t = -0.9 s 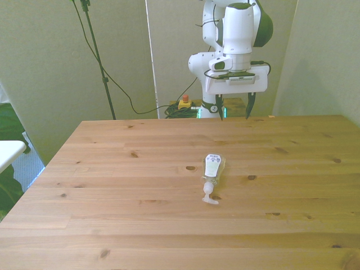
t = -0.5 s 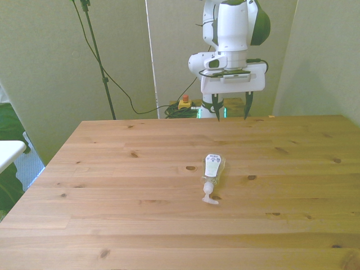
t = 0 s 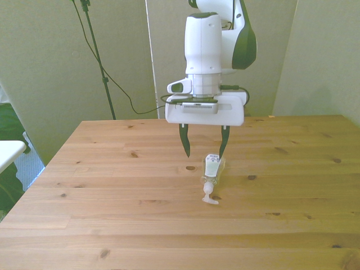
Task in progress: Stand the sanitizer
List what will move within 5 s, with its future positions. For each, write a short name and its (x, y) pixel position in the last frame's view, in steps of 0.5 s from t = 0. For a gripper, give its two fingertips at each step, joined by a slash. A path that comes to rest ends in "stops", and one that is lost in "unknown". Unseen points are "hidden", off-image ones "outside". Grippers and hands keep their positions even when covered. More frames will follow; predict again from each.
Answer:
clear sanitizer pump bottle: (212, 175) (212, 175) (212, 175) (212, 175) (212, 176) (214, 179) (196, 177) (174, 167) stops
robot gripper: (188, 157)/(220, 159) (193, 192)/(225, 196) (191, 197)/(220, 201) (194, 198)/(212, 201) (197, 199)/(206, 200) (200, 197)/(206, 198) (176, 170)/(182, 172) (159, 145)/(164, 149) (164, 143)/(169, 148) (163, 144)/(169, 149) (160, 142)/(173, 154)

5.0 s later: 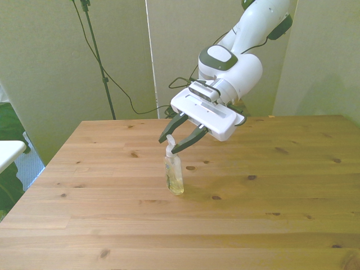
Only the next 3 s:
robot gripper: (159, 142)/(172, 152) (164, 148)/(187, 163) (185, 150)/(212, 161) (203, 150)/(232, 155) (214, 146)/(242, 142) (221, 143)/(246, 133) (221, 146)/(244, 136)

